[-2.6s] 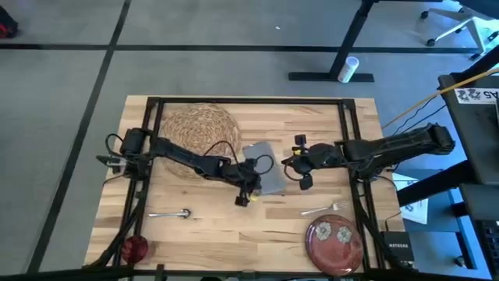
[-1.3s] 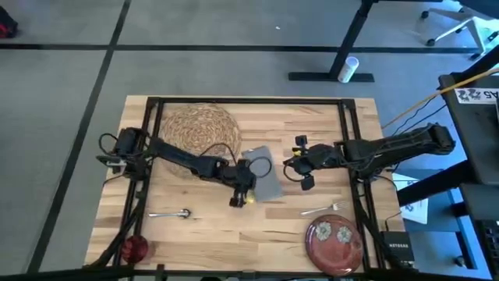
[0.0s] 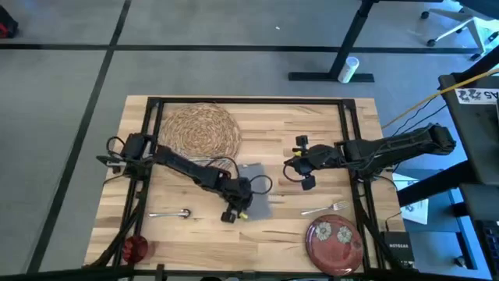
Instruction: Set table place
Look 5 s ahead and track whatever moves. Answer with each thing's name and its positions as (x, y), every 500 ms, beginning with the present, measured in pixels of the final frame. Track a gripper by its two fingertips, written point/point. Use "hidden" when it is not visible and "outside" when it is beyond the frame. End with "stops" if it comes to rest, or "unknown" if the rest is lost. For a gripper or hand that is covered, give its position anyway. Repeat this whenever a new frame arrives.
gray folded napkin: (253, 192) (233, 208) (213, 224) (206, 229) stops
round woven placemat: (200, 141) (200, 141) (200, 141) (200, 141) (200, 141) (200, 141) (200, 141) (201, 141) (201, 141) (206, 142) (219, 145)
silver knife: (207, 159) (207, 159) (207, 159) (207, 159) (207, 159) (207, 159) (210, 158) (213, 157) (215, 155) (221, 154) (239, 153)
left gripper: (245, 212)/(242, 211) (226, 228)/(224, 227) (208, 242)/(204, 240) (204, 236)/(197, 234) (203, 203)/(191, 203) (200, 187)/(187, 186) (205, 182)/(195, 182) (211, 181)/(204, 181) (205, 179)/(199, 179) (209, 178)/(204, 178) (229, 181)/(225, 181)

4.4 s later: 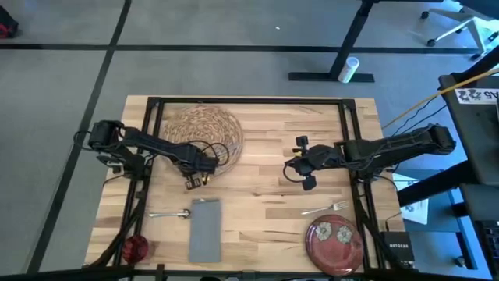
round woven placemat: (203, 142) (217, 144) (230, 151) (235, 155) stops
silver knife: (218, 155) (235, 153) (251, 154) (257, 154) (257, 155) (257, 155) (257, 155) (259, 155) stops
left gripper: (205, 178)/(200, 178) (225, 180)/(221, 180) (245, 187)/(241, 187) (253, 190)/(247, 190) (257, 183)/(248, 183) (260, 182)/(252, 182) (261, 183)/(253, 183) (262, 180)/(255, 180) (265, 183)/(257, 183) (262, 178)/(252, 178) (259, 174)/(249, 174)
right gripper: (293, 153)/(299, 174) (293, 153)/(299, 174) (293, 153)/(299, 174) (293, 153)/(299, 174) (293, 153)/(299, 174) (293, 153)/(299, 174) (293, 153)/(299, 174) (293, 153)/(299, 174) (293, 153)/(299, 174) (289, 149)/(292, 171) (284, 142)/(284, 163)

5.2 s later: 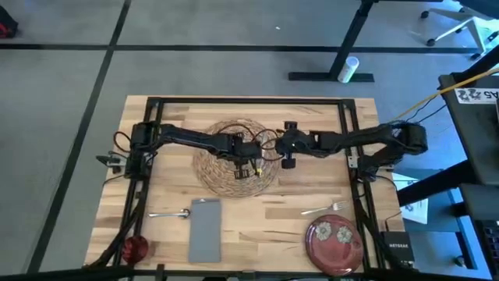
left gripper: (258, 173)/(248, 173) (249, 171)/(240, 172) (242, 170)/(235, 172) (239, 170)/(232, 172) (239, 170)/(232, 172) (239, 170)/(232, 172) (239, 170)/(232, 172) (239, 170)/(232, 172) (239, 170)/(232, 172) (237, 173)/(230, 174) (230, 179)/(222, 180)
right gripper: (281, 139)/(281, 159) (278, 138)/(278, 153) (275, 138)/(275, 150) (274, 138)/(274, 148) (272, 139)/(272, 146) (271, 140)/(271, 145) (270, 139)/(270, 144) (268, 139)/(268, 144) (267, 139)/(267, 143) (267, 142)/(267, 146) (270, 148)/(270, 153)

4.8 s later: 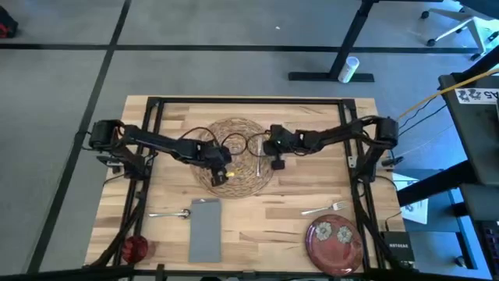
round woven placemat: (232, 158) (236, 159) (240, 161) (241, 162) (242, 165) stops
silver knife: (259, 153) (263, 156) (265, 158) (267, 161) (268, 165) stops
silver spoon: (170, 214) (170, 214) (170, 214) (170, 214) (170, 214) (170, 214) (170, 214) (179, 213) (199, 207) (236, 188) (256, 179)
left gripper: (232, 176)/(224, 178) (228, 185)/(219, 186) (224, 191)/(215, 192) (207, 202)/(202, 196) (188, 213)/(187, 200) (173, 221)/(175, 204) (174, 218)/(175, 210) (184, 213)/(183, 210) (204, 206)/(202, 203) (239, 186)/(237, 184) (259, 177)/(257, 175)
right gripper: (268, 147)/(269, 151) (273, 151)/(274, 156) (275, 154)/(276, 159) (276, 156)/(277, 161) (278, 158)/(279, 163) (278, 159)/(279, 164) (274, 157)/(277, 163) (277, 152)/(280, 161) (284, 144)/(288, 158) (296, 134)/(299, 154) (296, 134)/(300, 154)

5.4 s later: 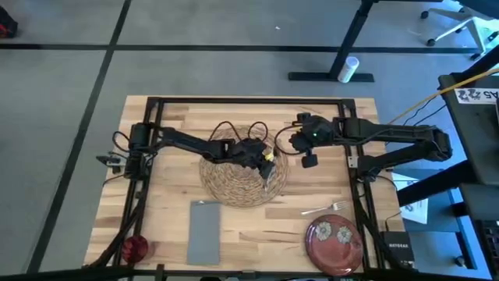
round woven placemat: (243, 166) (243, 166) (243, 166) (243, 166) (243, 166) (245, 166) (251, 167) (257, 168) stops
silver knife: (270, 168) (270, 168) (270, 168) (270, 168) (270, 168) (271, 167) (277, 166) (282, 165) stops
silver spoon: (272, 173) (280, 173) (285, 173) (293, 176) (302, 178) stops
left gripper: (275, 170)/(272, 169) (283, 170)/(279, 168) (287, 170)/(283, 168) (287, 171)/(279, 167) (267, 173)/(258, 171) (245, 175)/(237, 176) (241, 180)/(234, 180) (245, 181)/(239, 182) stops
right gripper: (296, 134)/(300, 154) (296, 134)/(300, 154) (296, 134)/(300, 154) (297, 135)/(301, 155) (298, 137)/(303, 159) (299, 144)/(302, 166) (298, 149)/(298, 171) (295, 145)/(292, 166) (290, 144)/(286, 161) stops

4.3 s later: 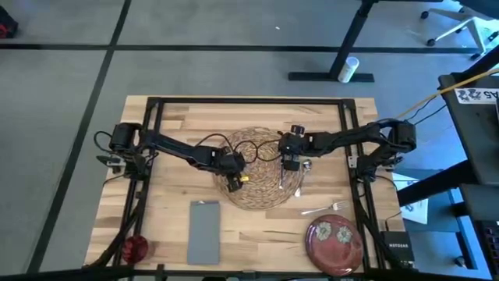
right gripper: (288, 144)/(285, 160) (288, 144)/(285, 160) (287, 144)/(285, 160) (287, 144)/(284, 160) (290, 148)/(289, 164) (300, 159)/(302, 176) (308, 166)/(305, 182) (308, 168)/(302, 181) (308, 165)/(302, 173) (309, 162)/(303, 167) (310, 162)/(304, 167)

